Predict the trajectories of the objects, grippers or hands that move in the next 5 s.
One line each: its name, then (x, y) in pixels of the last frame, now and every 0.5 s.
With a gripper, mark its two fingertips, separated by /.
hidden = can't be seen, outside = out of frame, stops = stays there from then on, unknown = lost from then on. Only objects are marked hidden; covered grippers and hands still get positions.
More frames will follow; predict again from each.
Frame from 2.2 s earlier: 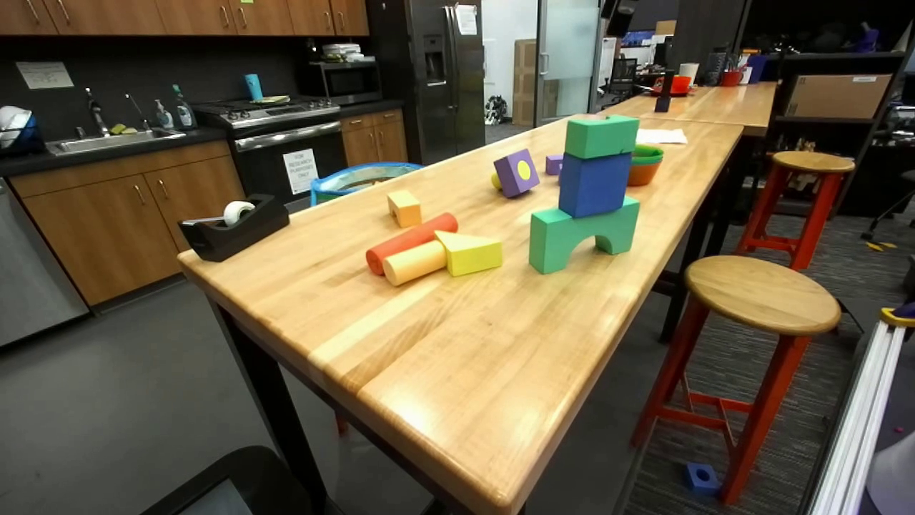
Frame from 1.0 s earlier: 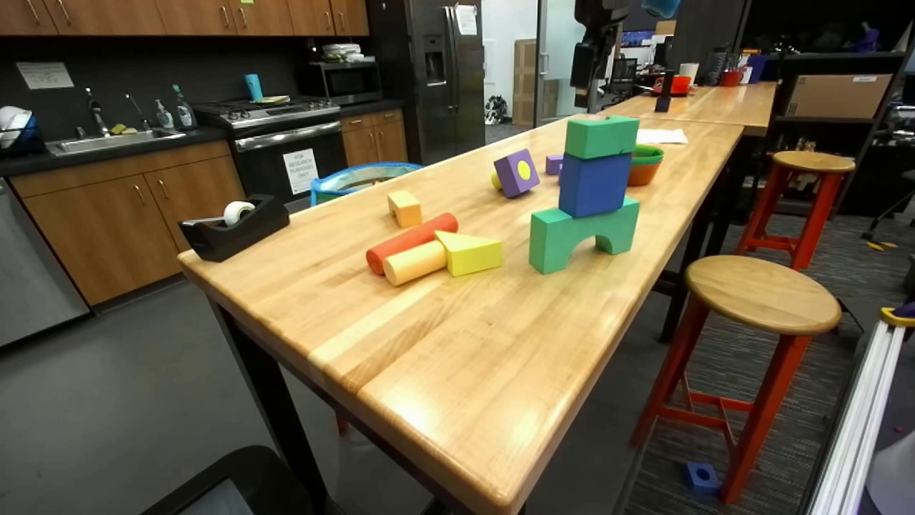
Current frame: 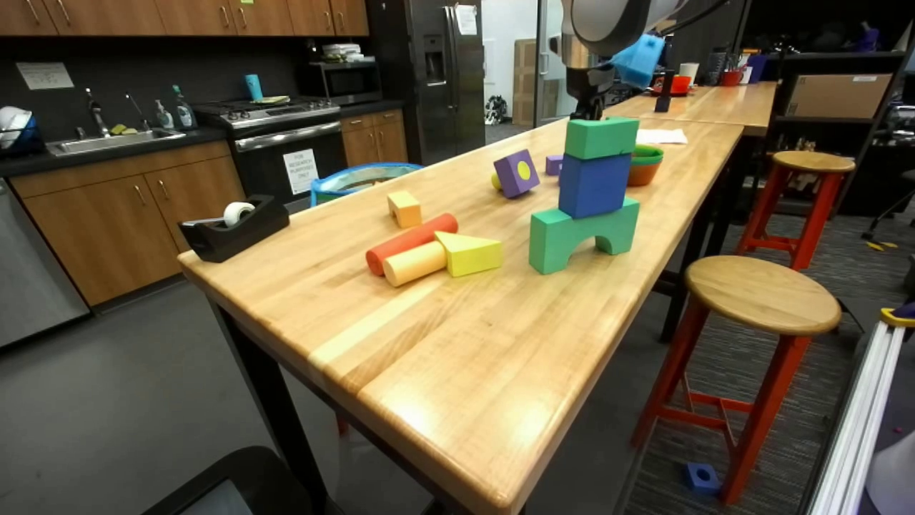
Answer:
gripper: (592, 138)/(581, 162) (593, 155)/(588, 176) (595, 156)/(591, 176) (587, 154)/(583, 172) (584, 155)/(580, 173) (577, 156)/(574, 175) (578, 161)/(580, 179) (580, 168)/(583, 185) (580, 170)/(582, 184) (580, 177)/(581, 182) (580, 172)/(581, 177)

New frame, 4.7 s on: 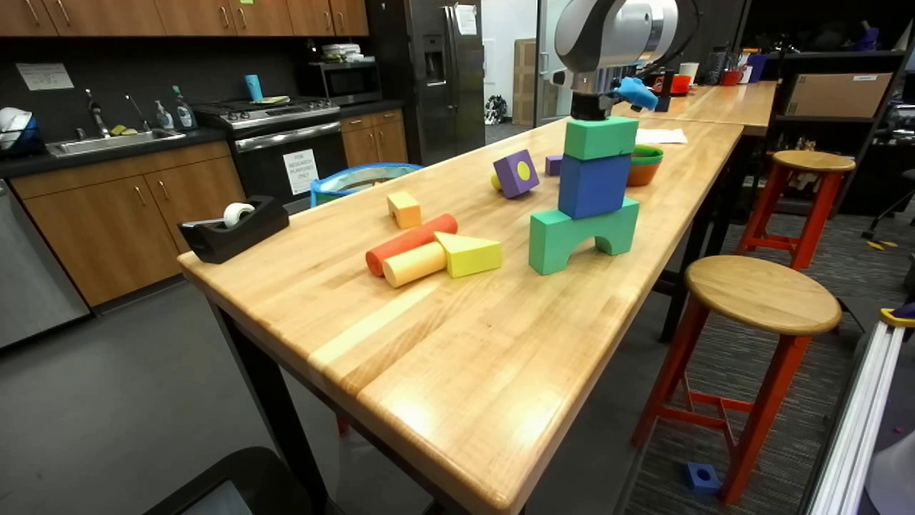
purple foam arch block: hidden (579, 153) (575, 126) (571, 97) (566, 69) (585, 38) (619, 18) (658, 7) (646, 38) (616, 68) (611, 67)
gripper: (581, 177)/(581, 181) (578, 156)/(579, 161) (570, 122)/(572, 127) (563, 90)/(566, 97) (562, 66)/(566, 76) (578, 38)/(582, 51) outside/(615, 12) (657, 2)/(671, 12) (631, 39)/(646, 48) (599, 75)/(611, 83) (597, 67)/(608, 75)

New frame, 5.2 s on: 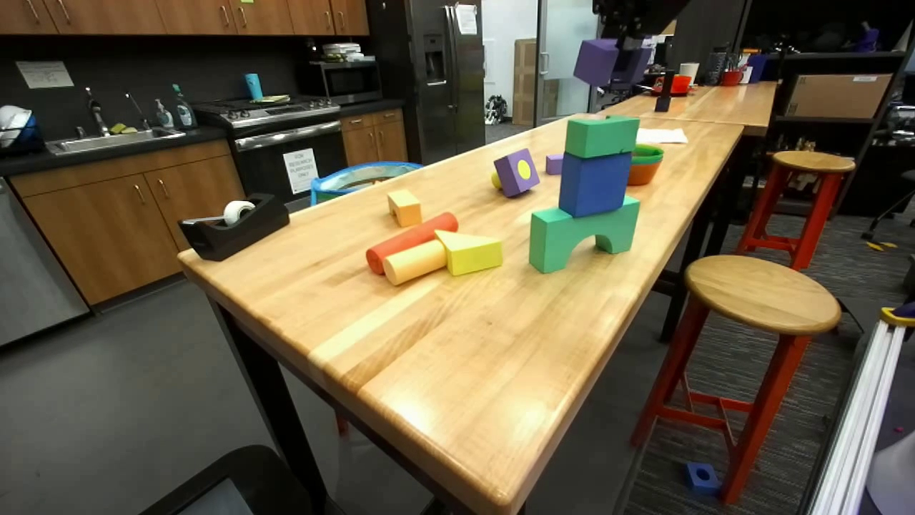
purple foam arch block: (612, 63) (624, 72) (623, 80) (621, 87) (618, 89) (614, 93) (611, 94) stops
gripper: (601, 66)/(613, 73) (612, 76)/(625, 82) (613, 83)/(627, 88) (609, 92)/(623, 97) (607, 95)/(621, 100) (603, 97)/(617, 101) (601, 99)/(615, 103) stops

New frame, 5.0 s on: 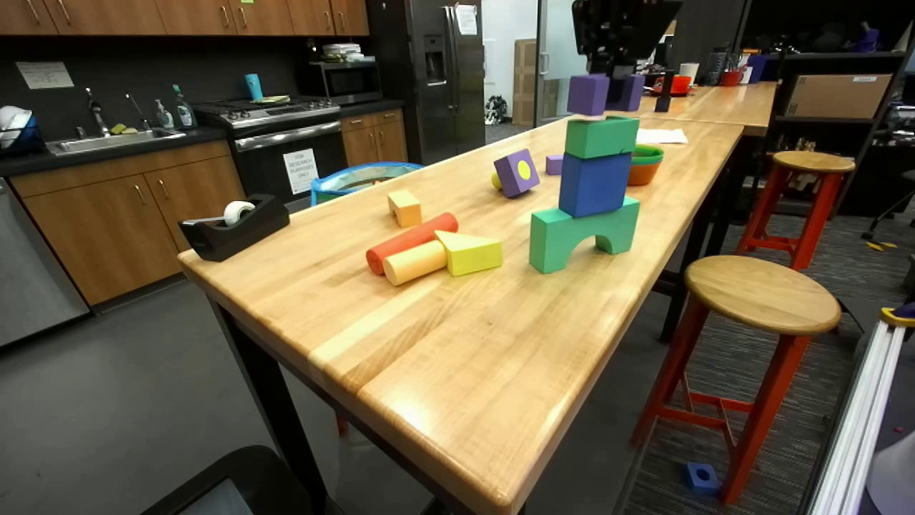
gripper: (595, 101)/(609, 105) (594, 107)/(607, 111) (585, 98)/(619, 106) (578, 80)/(627, 87) outside/(625, 2) outside/(616, 7) (584, 65)/(588, 81) (579, 107)/(588, 126) (568, 140)/(581, 156) (572, 152)/(587, 165) (572, 151)/(589, 162)

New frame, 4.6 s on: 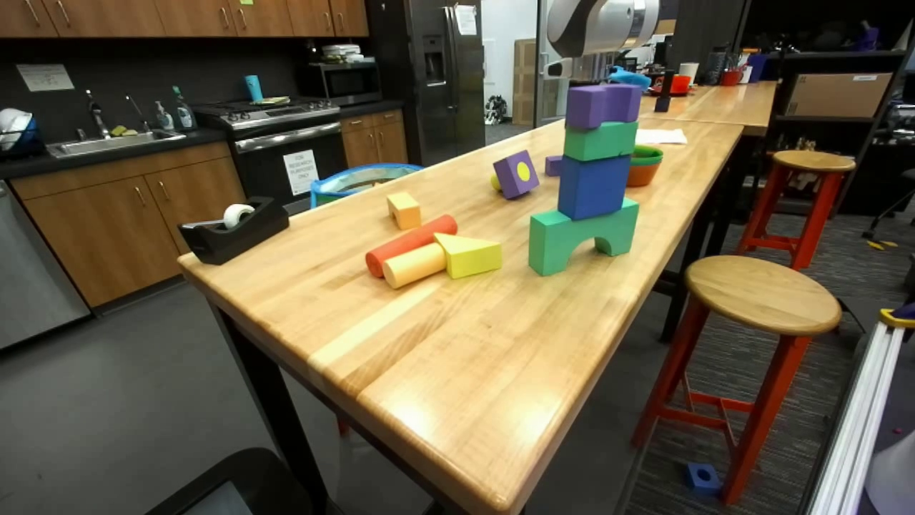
purple foam arch block: (572, 166) (572, 166) (572, 166) (569, 165) (568, 166) (569, 167) (570, 168) (572, 169) (575, 152) (581, 121) (592, 86)
gripper: (573, 152)/(589, 164) (570, 151)/(587, 162) (564, 156)/(579, 165) (561, 155)/(576, 164) (558, 153)/(573, 163) (556, 146)/(572, 157) (556, 156)/(572, 166) (560, 165)/(567, 170) (560, 159)/(567, 164) (568, 120)/(576, 125) (582, 82)/(593, 91)

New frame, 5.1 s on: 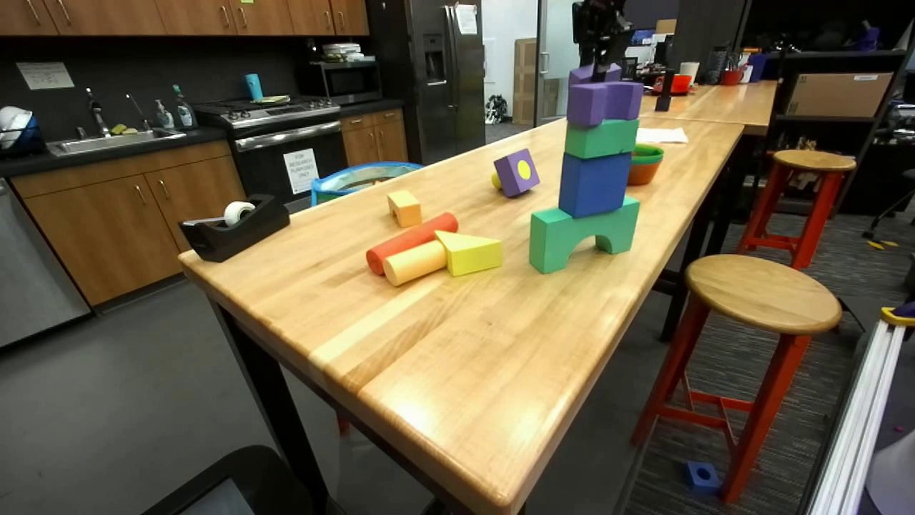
purple foam arch block: (595, 79) (603, 71) (619, 41) (636, 12) (649, 14) (662, 15) (656, 9) (639, 20) (620, 32) (614, 41) (614, 49)
gripper: (585, 76)/(596, 85) (592, 65)/(604, 78) (603, 32)/(615, 49) (618, 0)/(635, 18) (633, 5)/(656, 21) (646, 8)/(675, 20) (640, 1)/(673, 9) (619, 2)/(651, 6) (598, 31)/(628, 33) (595, 42)/(624, 44) (596, 48)/(625, 50)

